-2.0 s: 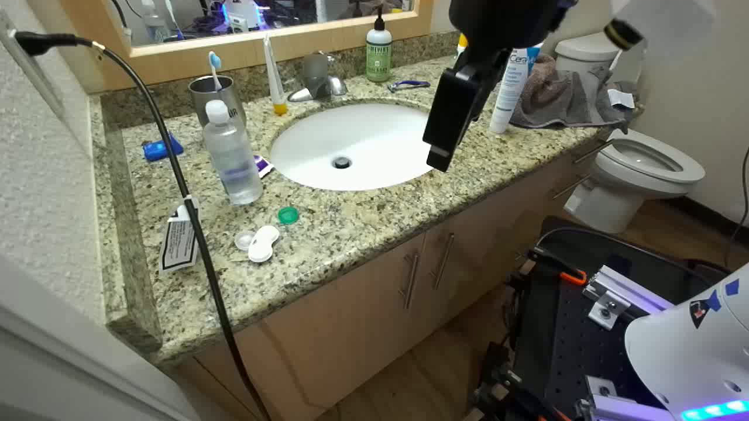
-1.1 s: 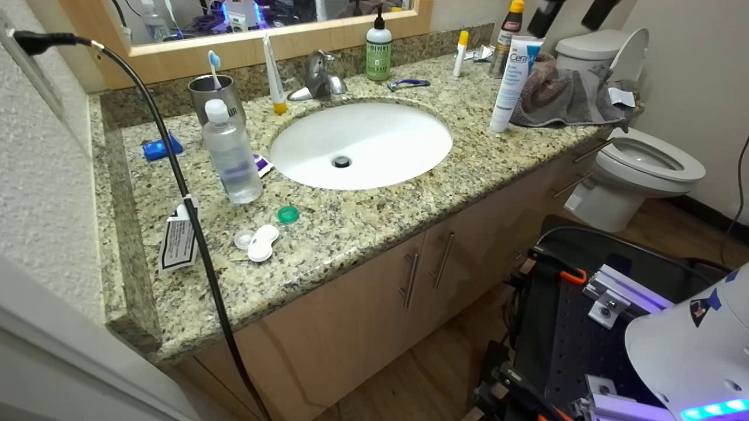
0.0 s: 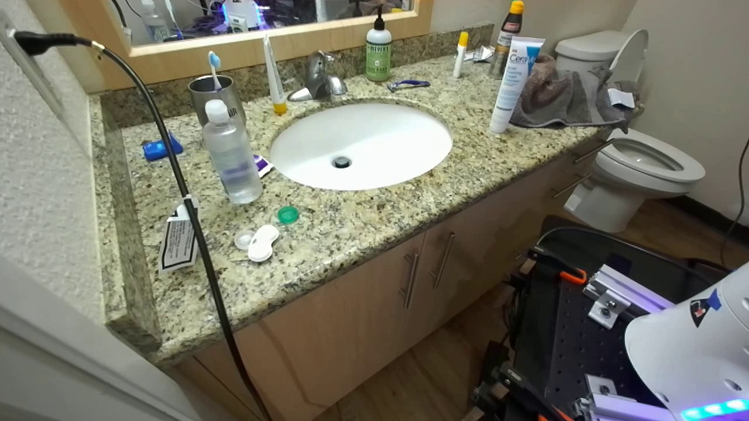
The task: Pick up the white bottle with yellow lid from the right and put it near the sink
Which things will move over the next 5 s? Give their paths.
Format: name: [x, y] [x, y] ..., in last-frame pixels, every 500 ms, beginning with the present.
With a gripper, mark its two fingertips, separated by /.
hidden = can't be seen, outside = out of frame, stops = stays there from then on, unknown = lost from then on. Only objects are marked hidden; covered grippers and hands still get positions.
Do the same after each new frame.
gripper: outside outside outside outside outside outside outside outside [510, 5]/outside [501, 14]/[476, 3] [482, 30]/[461, 17]

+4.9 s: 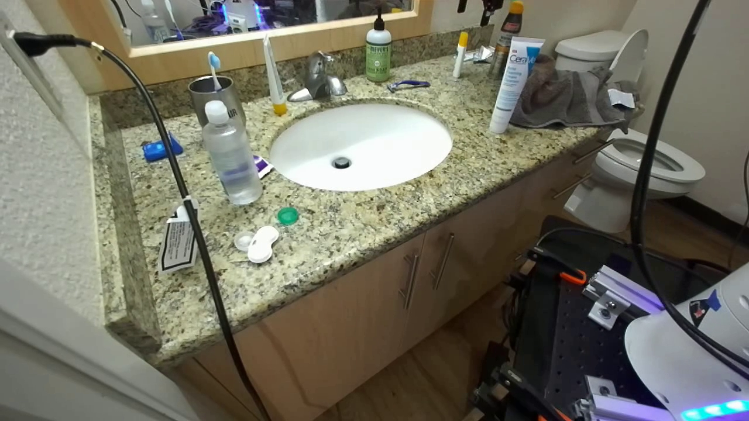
gripper: [483, 25]/[462, 13] [484, 42]/[459, 33] [482, 43]/[456, 34] [480, 45]/[453, 37] [482, 45]/[451, 40] [482, 45]/[452, 41] [485, 43]/[455, 39] [475, 52]/[453, 48] [470, 52]/[462, 50] [467, 50]/[459, 48] [453, 40]/[445, 39]

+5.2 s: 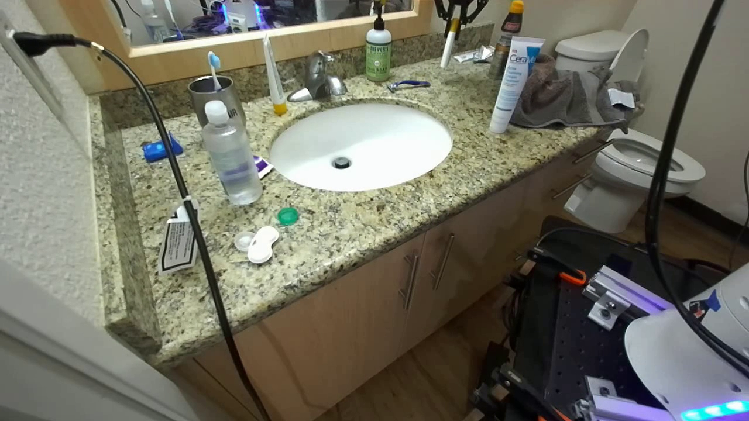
white bottle with yellow lid: [449, 43] [446, 41] [442, 39] [447, 35] [427, 42] [419, 57] [418, 69] [422, 77] [436, 110] [468, 133] [479, 129]
gripper: [456, 39]/[447, 38] [469, 24]/[460, 21] [454, 33]/[443, 31] [457, 30]/[445, 28] [440, 35]/[429, 35] [420, 58]/[409, 57] [424, 64]/[414, 60] [428, 64]/[418, 61] [435, 109]/[425, 105] [474, 131]/[464, 126] [489, 125]/[480, 118]

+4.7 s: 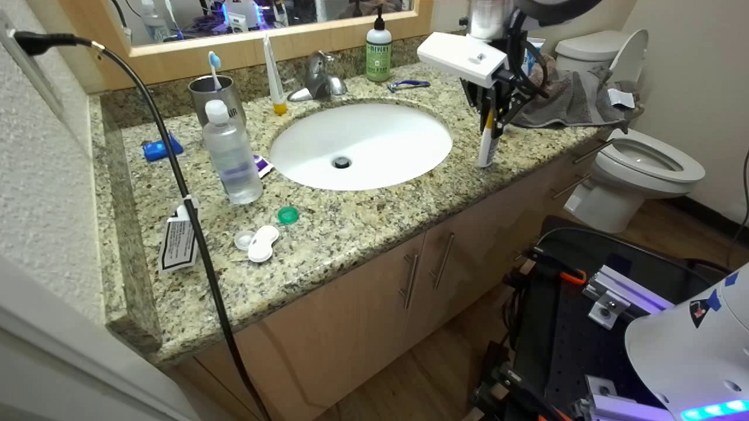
white bottle with yellow lid: [488, 139] [473, 121] [470, 119] [489, 115] [489, 129] [486, 136] [477, 132] [473, 131] [478, 132] stops
gripper: [494, 135]/[484, 129] [477, 119]/[470, 111] [478, 117]/[471, 110] [498, 113]/[488, 107] [499, 126]/[489, 121] [491, 133]/[482, 127] [480, 128]/[473, 122] [478, 127]/[471, 121] [486, 129]/[478, 123] [496, 143]/[479, 130] [513, 141]/[484, 118]

